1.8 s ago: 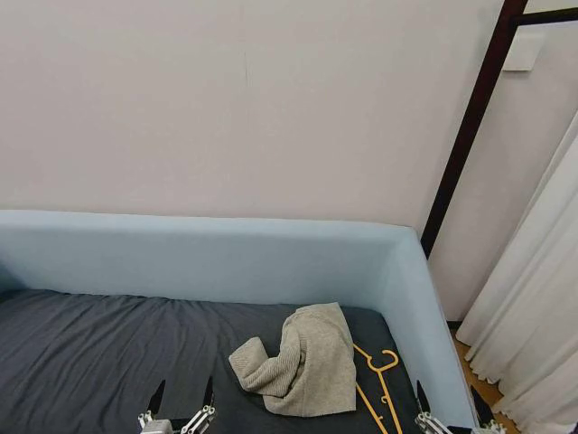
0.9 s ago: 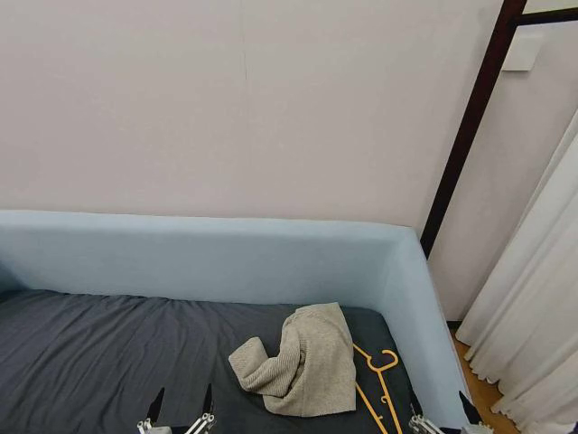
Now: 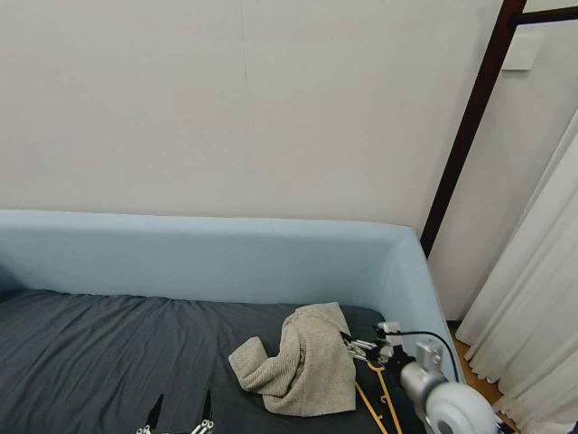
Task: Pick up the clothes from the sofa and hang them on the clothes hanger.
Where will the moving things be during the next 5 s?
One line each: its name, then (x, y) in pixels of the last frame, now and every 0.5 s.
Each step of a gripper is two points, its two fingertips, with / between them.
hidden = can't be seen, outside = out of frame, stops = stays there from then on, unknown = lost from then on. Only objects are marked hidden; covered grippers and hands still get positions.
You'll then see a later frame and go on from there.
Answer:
beige knit jacket: (303, 363) (303, 363) (303, 362) (303, 361) (303, 360) (284, 329) (286, 348) (288, 367) (293, 373) stops
robot's left gripper: (163, 398)/(206, 393) (158, 404)/(201, 396) (153, 407)/(197, 397) (152, 405)/(197, 395) (153, 405)/(197, 395) (153, 405)/(196, 393) (149, 403)/(193, 390) (155, 410)/(198, 397) (162, 413)/(204, 403) (161, 412)/(203, 404) (157, 415)/(199, 408)
robot's right gripper: (371, 328)/(342, 332) (315, 328)/(288, 333) (311, 339)/(289, 344) (305, 342)/(297, 344) (303, 330)/(303, 330) (277, 270)/(276, 270) (229, 203)/(228, 203) (314, 305)/(313, 305) (374, 363)/(373, 362) (379, 347)/(369, 347) (373, 347)/(349, 360)

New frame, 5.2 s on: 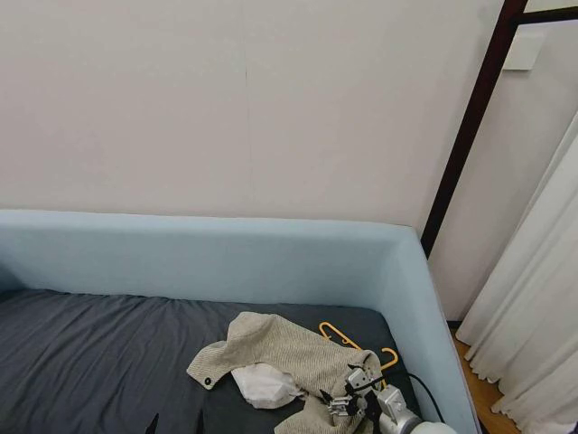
beige knit jacket: (296, 373) (296, 373) (296, 373) (296, 373) (296, 373) (296, 373) (296, 373) (296, 373) (289, 371) (266, 368) (249, 382)
robot's left gripper: (159, 417)/(200, 412) (178, 379)/(209, 391) (193, 382)/(218, 397) (198, 372)/(215, 381) (203, 373)/(206, 374) (198, 375)/(199, 375) (195, 363)/(196, 363) (195, 362)/(196, 362) (192, 345)/(192, 345) (183, 293)/(183, 293) (163, 307)/(164, 307)
robot's right gripper: (349, 367)/(323, 388) (347, 372)/(320, 389) (351, 371)/(323, 386) (354, 371)/(327, 387) (353, 372)/(325, 387) (335, 362)/(312, 390) (323, 375)/(308, 398) (318, 382)/(313, 389) (314, 371)/(314, 371) (315, 323)/(315, 323) (303, 321)/(302, 321)

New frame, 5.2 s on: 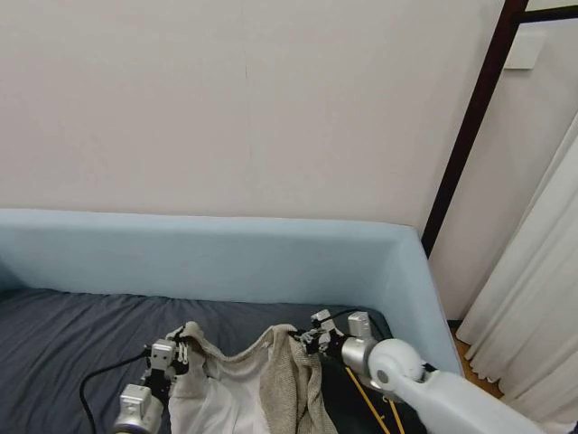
beige knit jacket: (247, 392) (248, 390) (248, 390) (248, 390) (248, 390) (248, 391) (248, 390) (250, 381) (250, 353) (251, 349) (252, 364)
robot's left gripper: (185, 327)/(186, 327) (206, 345)/(206, 345) (198, 342)/(198, 342) (194, 351)/(194, 351) (193, 351)/(193, 351) (191, 350)/(191, 350) (189, 349)/(189, 349) (181, 329)/(181, 329) (172, 281)/(172, 281) (110, 265)/(111, 265) (175, 322)/(175, 322)
robot's right gripper: (292, 331)/(291, 331) (291, 317)/(289, 318) (315, 321)/(300, 331) (282, 366)/(257, 387) (281, 372)/(263, 387) (277, 386)/(273, 389) (276, 380)/(276, 380) (290, 329)/(290, 329) (301, 274)/(301, 274) (322, 245)/(322, 245) (315, 307)/(315, 307)

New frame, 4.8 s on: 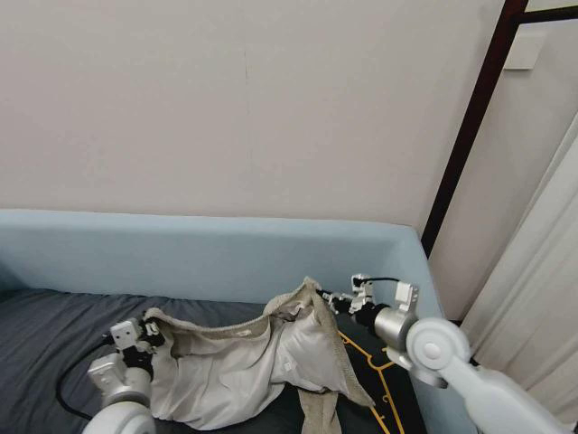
robot's left gripper: (150, 315)/(150, 314) (170, 314)/(170, 314) (169, 319)/(169, 319) stops
robot's right gripper: (319, 291)/(319, 291) (318, 309)/(318, 309) (336, 317)/(330, 317) (386, 355)/(364, 357) (396, 373)/(371, 377) (385, 382)/(373, 383) (387, 380)/(385, 381) (394, 373)/(378, 372) (397, 376)/(378, 374) (390, 377)/(385, 377) (387, 370)/(385, 370)

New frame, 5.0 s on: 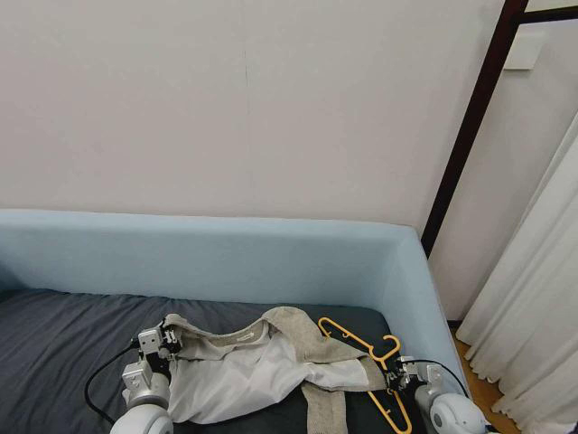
beige knit jacket: (256, 367) (257, 365) (257, 366) (260, 366) (262, 365) (262, 365) (262, 365) (260, 359) (258, 355) (257, 356) (257, 350)
orange plastic hanger: (371, 366) (375, 333) (361, 297) (316, 341) (278, 375) (268, 363) (258, 351) (257, 333) (254, 326) (249, 329) (252, 324)
robot's left gripper: (167, 321)/(167, 321) (167, 319)/(168, 319) (170, 314)/(170, 314) (172, 305)/(172, 305) (184, 309)/(184, 309) (195, 314)/(195, 314) (219, 320)/(219, 320) (227, 321)/(228, 321) (240, 332)/(240, 332) (243, 325)/(243, 325) (231, 332)/(245, 335)
robot's right gripper: (387, 370)/(385, 370) (391, 339)/(390, 340) (383, 299)/(382, 299) (342, 335)/(341, 336) (311, 372)/(310, 373) (294, 362)/(293, 363) (286, 347)/(285, 348) (279, 345)/(277, 346) (281, 322)/(280, 323) (275, 326)/(274, 327) (276, 321)/(275, 322)

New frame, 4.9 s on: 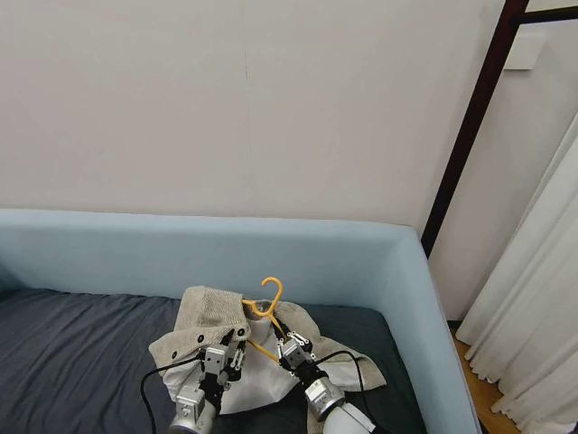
orange plastic hanger: (253, 324) (248, 325) (248, 319) (246, 316) (247, 314) (253, 314) (259, 314) (262, 316) (265, 312) (268, 299) (268, 296)
robot's left gripper: (233, 332)/(244, 335) (210, 313)/(241, 327) (204, 270)/(233, 298) (186, 259)/(197, 293) (215, 258)/(212, 290) (234, 274)/(228, 304) (242, 288)/(239, 302) (242, 298)/(241, 301) (240, 298)/(240, 301) (244, 286)/(244, 290) (241, 287)/(241, 290)
robot's right gripper: (277, 322)/(276, 323) (273, 324)/(272, 325) (280, 319)/(279, 320) (263, 312)/(261, 313) (274, 310)/(273, 311) (277, 308)/(276, 309) (284, 310)/(283, 311) (284, 311)/(283, 312) (290, 314)/(280, 322) (333, 323)/(306, 343) (323, 351)/(300, 375)

